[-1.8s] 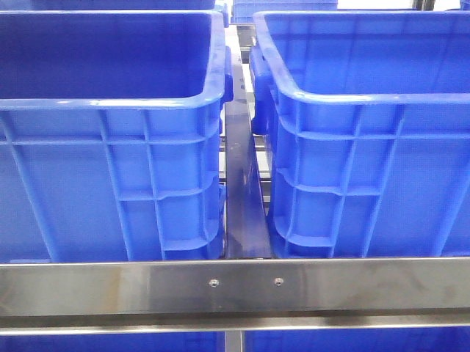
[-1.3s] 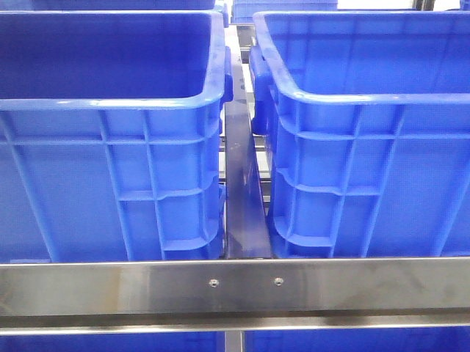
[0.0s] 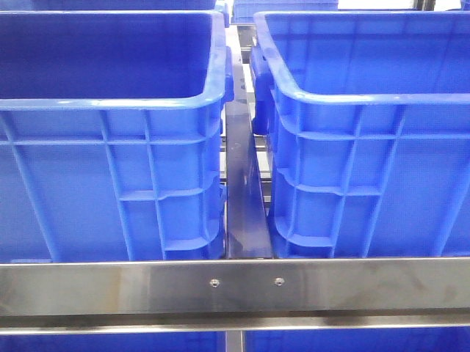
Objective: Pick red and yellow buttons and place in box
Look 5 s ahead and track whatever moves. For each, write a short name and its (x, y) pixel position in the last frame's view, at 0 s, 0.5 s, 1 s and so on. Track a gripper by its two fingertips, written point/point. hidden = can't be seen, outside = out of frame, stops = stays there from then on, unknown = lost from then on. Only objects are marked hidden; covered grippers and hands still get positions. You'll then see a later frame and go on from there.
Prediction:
yellow push button: hidden (408, 22) (406, 50) (417, 76) (442, 80) (437, 89) (435, 92) (440, 93) hidden hidden hidden
gripper: outside outside outside (408, 57)/(429, 77) (431, 62)/(452, 82) (424, 71)/(445, 91) (422, 74)/(443, 94) (427, 76)/(448, 96) (427, 76)/(450, 96) (422, 73)/(447, 95) (419, 70)/(444, 94)

